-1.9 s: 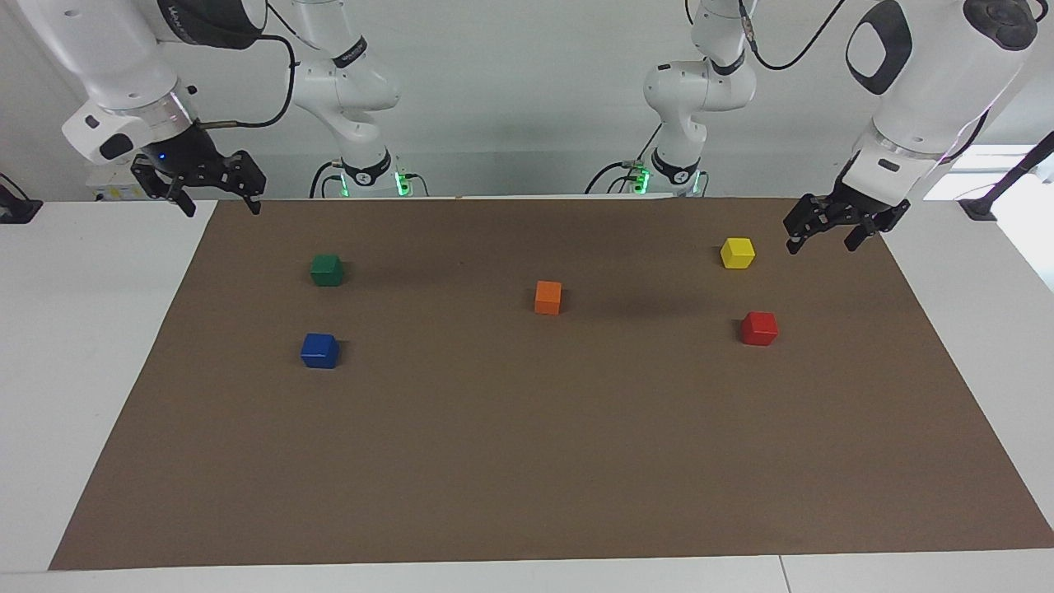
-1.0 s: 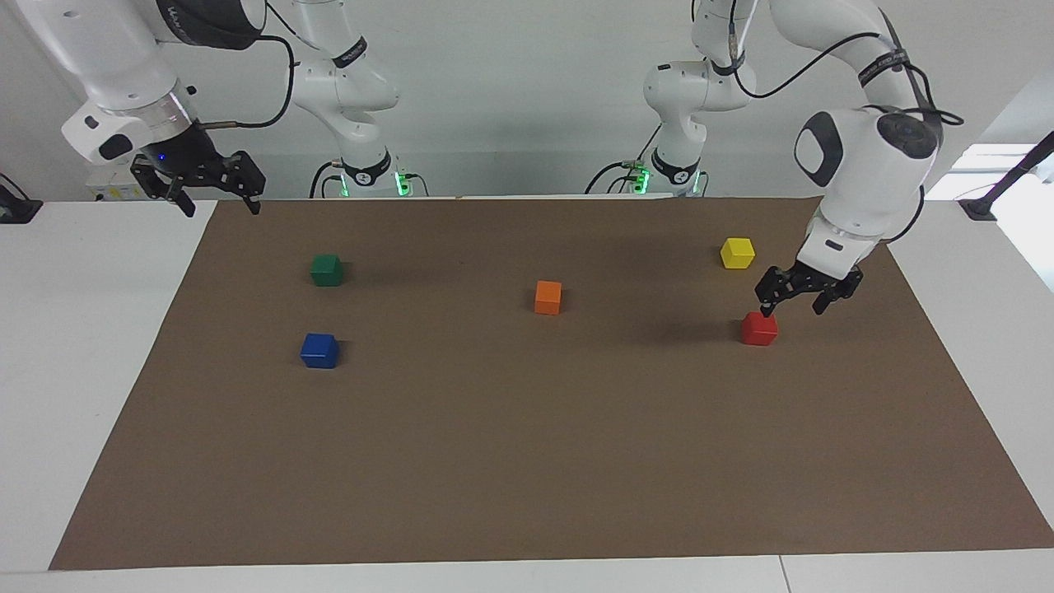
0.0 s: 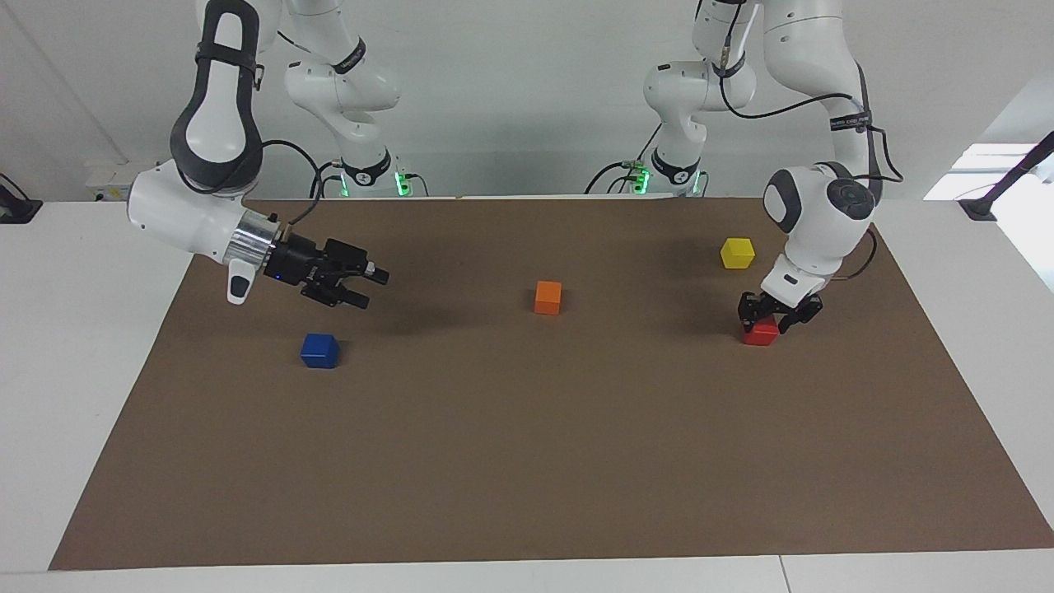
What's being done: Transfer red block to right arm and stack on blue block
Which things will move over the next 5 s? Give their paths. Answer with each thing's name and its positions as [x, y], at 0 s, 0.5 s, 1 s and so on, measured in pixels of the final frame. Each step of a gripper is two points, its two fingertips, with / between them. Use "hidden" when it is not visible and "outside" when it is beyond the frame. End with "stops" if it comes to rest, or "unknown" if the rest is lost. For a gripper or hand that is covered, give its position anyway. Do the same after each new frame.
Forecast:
red block: [759, 328] [746, 289] [659, 221] [585, 203] [514, 204] [520, 191] [526, 191] [529, 191] [530, 191] [533, 201] [511, 216]
robot's left gripper: [748, 330]/[782, 330] [740, 300]/[761, 292] [651, 229]/[663, 210] [557, 222]/[558, 198] [519, 219]/[516, 194] [525, 206]/[522, 181] [529, 204]/[525, 180] [534, 204]/[530, 180] [558, 207]/[548, 165] [722, 215]/[699, 175] [799, 246]/[792, 213]
robot's right gripper: [368, 303]/[386, 281] [427, 264]/[429, 233] [465, 222]/[446, 188] [496, 207]/[467, 178] [518, 202]/[484, 179] [539, 199]/[502, 179] [545, 191]/[513, 174] [543, 185]/[521, 173] [544, 186]/[523, 174] [548, 202]/[528, 185] [516, 222]/[504, 202]

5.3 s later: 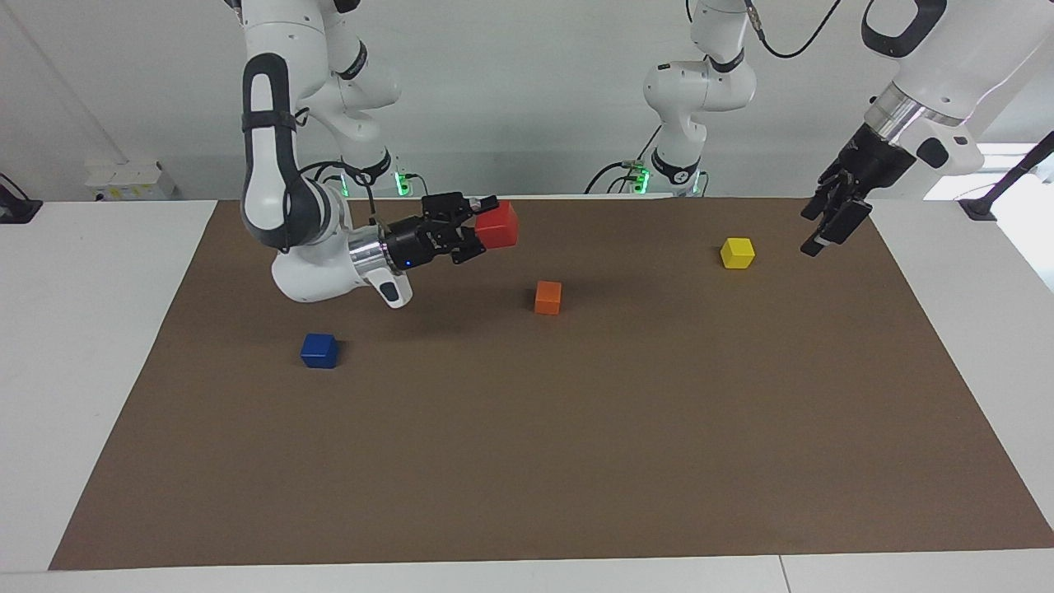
red block: [496, 224] [454, 211] [398, 228] [340, 250] [319, 278] [311, 324] [309, 339] stops
robot's left gripper: [817, 261]/[824, 227] [851, 285]/[878, 255] [834, 291]/[875, 273] [825, 251]/[875, 241] [795, 227]/[846, 223] [776, 236]/[830, 228] [785, 221]/[837, 211] [792, 223]/[843, 214] stops
robot's right gripper: [496, 216]/[490, 194] [456, 209]/[465, 187] [391, 225]/[414, 211] [322, 246]/[353, 240] [301, 285]/[332, 282] [299, 317]/[328, 318] [296, 332]/[324, 333] [295, 332]/[323, 334] [280, 331]/[325, 334] [251, 313]/[306, 315] [211, 267]/[276, 263]

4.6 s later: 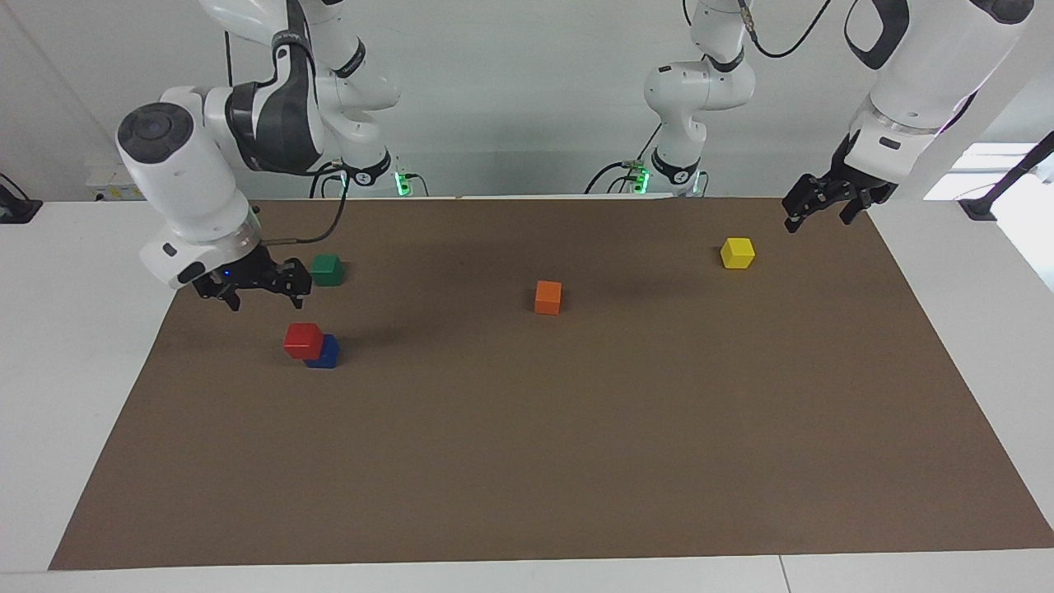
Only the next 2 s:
robot's right gripper: [238, 306]/[296, 304] [211, 243]/[275, 240] [201, 210]/[264, 207] [198, 215]/[260, 212] [204, 218]/[264, 216]

